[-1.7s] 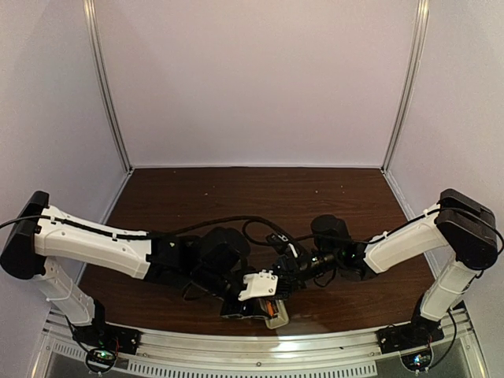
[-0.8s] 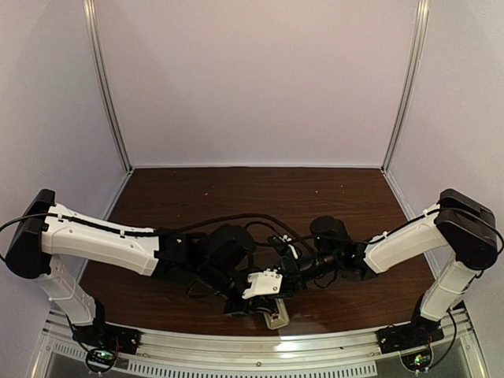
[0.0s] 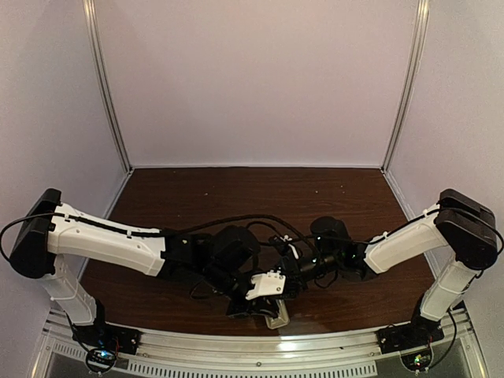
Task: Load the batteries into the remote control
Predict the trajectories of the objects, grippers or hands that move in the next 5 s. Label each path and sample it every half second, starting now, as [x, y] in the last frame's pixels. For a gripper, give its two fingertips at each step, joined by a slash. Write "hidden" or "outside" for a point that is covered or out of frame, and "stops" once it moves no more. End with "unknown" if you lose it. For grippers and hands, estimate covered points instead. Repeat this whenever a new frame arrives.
grey remote control: [272, 302] [273, 301] [273, 299] [273, 295] [270, 297] [269, 298] [276, 298] [276, 281] [274, 276] stops
orange battery: hidden hidden hidden hidden hidden [268, 301] [275, 302] [275, 286] [273, 282] stops
left gripper: [278, 317]/[278, 308] [279, 315]/[280, 308] [280, 312]/[281, 306] [280, 308]/[281, 303] [278, 296]/[279, 291] [277, 287]/[277, 281] [279, 298]/[276, 289] [253, 287]/[237, 248] [266, 297]/[262, 289] [279, 296]/[278, 293] [279, 293]/[278, 289]
right gripper: [260, 285]/[263, 290] [262, 284]/[265, 289] [263, 281]/[266, 286] [262, 278]/[265, 283] [260, 279]/[263, 284] [258, 280]/[261, 285] [265, 280]/[268, 284] [265, 262]/[268, 266] [263, 257]/[266, 261] stops

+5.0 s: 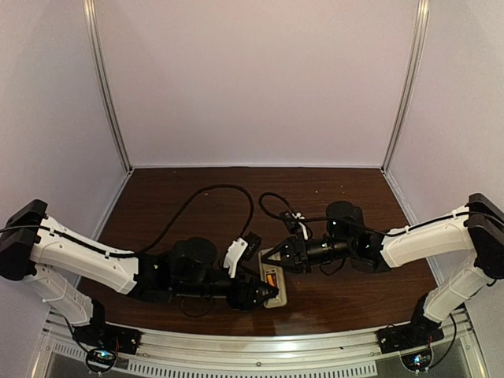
grey remote control: [272, 278] [273, 276] [273, 275] [273, 275] [273, 275] [272, 275] [274, 273] [277, 273] [280, 271] [289, 270] [296, 271]
orange battery: [271, 283] [271, 281] [271, 280] [271, 280] [270, 280] [270, 280] [272, 280] [274, 280] [277, 279] [285, 277] [294, 277]
left gripper: [279, 293]/[278, 289] [278, 292]/[277, 289] [276, 291]/[276, 288] [277, 291]/[276, 288] [278, 290]/[277, 288] [278, 289]/[277, 286] [278, 280]/[278, 277] [280, 275]/[279, 271] [282, 272]/[281, 269] [244, 264]/[246, 259] [223, 268]/[230, 262]
right gripper: [261, 259]/[264, 263] [262, 257]/[265, 261] [263, 255]/[266, 259] [263, 255]/[266, 259] [262, 255]/[266, 259] [262, 255]/[265, 259] [263, 253]/[266, 257] [267, 253]/[270, 257] [271, 252]/[274, 256] [280, 251]/[283, 255] [287, 251]/[290, 255]

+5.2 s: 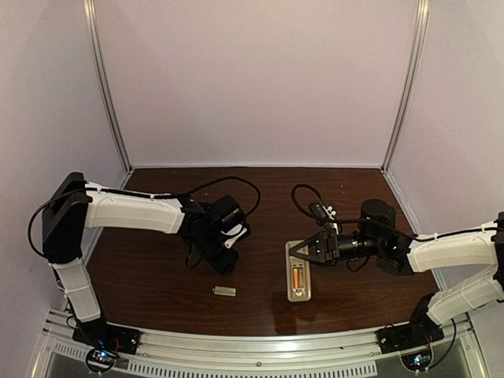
grey remote control: [298, 271] [305, 264] [313, 263] [314, 265] [315, 266] [318, 265] [321, 266] [323, 266] [323, 265] stops
orange battery: [296, 278] [304, 272] [311, 271] [312, 273] [313, 274] [315, 273] [318, 274] [320, 274] [321, 273] stops
white battery: hidden [224, 266] [229, 270] hidden [239, 272] [239, 272] [239, 272] [239, 272] [239, 272] [239, 272] [243, 271]
left gripper: [224, 273]/[234, 266] [221, 268]/[231, 263] [227, 273]/[236, 270] [234, 277]/[242, 275] [235, 249]/[247, 247] [241, 251]/[253, 243] [230, 273]/[258, 259] [218, 285]/[249, 262] [225, 278]/[246, 262] [233, 279]/[246, 267] [241, 274]/[247, 268]
right gripper: [289, 251]/[292, 255] [298, 244]/[301, 248] [305, 242]/[308, 246] [306, 244]/[309, 248] [306, 246]/[309, 250] [310, 245]/[313, 249] [312, 246]/[315, 250] [314, 246]/[317, 250] [315, 245]/[318, 249] stops

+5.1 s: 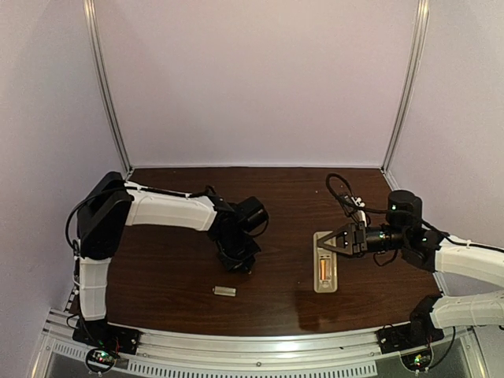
grey remote control: [325, 262] [320, 260] [306, 257] [298, 251] [297, 247] [298, 245] [298, 245] [297, 249] stops
orange battery: [323, 269] [317, 267] [302, 263] [294, 257] hidden hidden hidden [293, 254] [294, 254] [293, 254] [291, 258]
white battery: [244, 270] hidden [277, 239] [299, 251] [300, 248] [299, 247] [298, 247] [298, 252] stops
left gripper: [243, 272]/[247, 269] [239, 257]/[243, 253] [271, 246]/[272, 242] [303, 253]/[303, 249] [303, 249]/[303, 245] [303, 248]/[303, 244] [306, 250]/[305, 246] [282, 247]/[281, 243] [278, 250]/[278, 247] [294, 243]/[293, 240] [299, 242]/[298, 239]
right gripper: [317, 243]/[320, 246] [313, 241]/[316, 245] [300, 238]/[303, 242] [293, 230]/[296, 234] [293, 226]/[296, 230] [294, 225]/[297, 229] [294, 225]/[298, 229] [293, 227]/[296, 231] stops

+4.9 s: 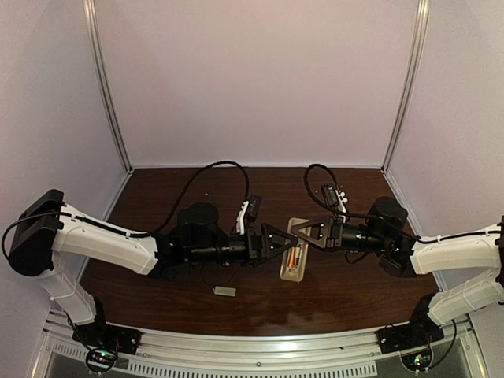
grey remote control: [295, 250] [295, 250] [295, 250] [295, 250] [296, 253] [297, 251] [298, 249] [298, 247] [299, 247] [304, 259] [308, 262]
orange battery: [291, 258] [292, 258] [292, 258] [292, 258] [293, 260] [294, 259] [295, 256] [295, 254] [296, 255] [302, 266] [305, 269]
white battery: [297, 255] [298, 257] [297, 256] [297, 257] [298, 259] [299, 258] [299, 256] [300, 254] [300, 255] [306, 266] [309, 269]
left gripper: [298, 243]/[298, 239] [301, 241]/[300, 239] [300, 244]/[299, 242] [301, 246]/[300, 244] [302, 249]/[301, 247] [303, 249]/[303, 247] [304, 249]/[303, 246] [302, 248]/[302, 245] [281, 257]/[282, 253] [224, 294]/[237, 284] [215, 299]/[226, 287]
right gripper: [291, 228]/[294, 232] [291, 229]/[295, 233] [291, 229]/[295, 233] [291, 230]/[295, 234] [292, 232]/[295, 236] [293, 230]/[296, 234] [294, 228]/[297, 232] [295, 226]/[298, 230] [295, 226]/[298, 230] [300, 238]/[303, 242] [303, 242]/[306, 246]

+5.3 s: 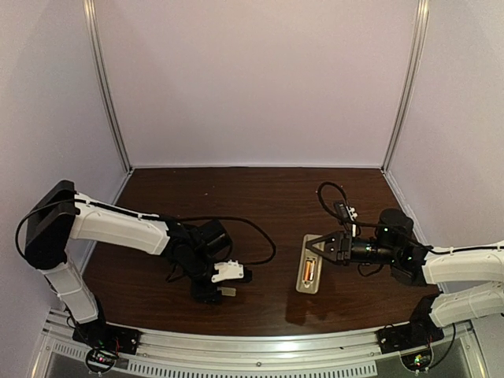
grey battery cover: [224, 291] [227, 291] [255, 271] [290, 261] [302, 265] stops
left gripper: [209, 302]/[218, 289] [216, 298]/[221, 288] [250, 277]/[250, 270] [289, 269]/[285, 262] [302, 272]/[299, 264] [301, 271]/[299, 263] [301, 271]/[301, 263] [302, 271]/[302, 261] stops

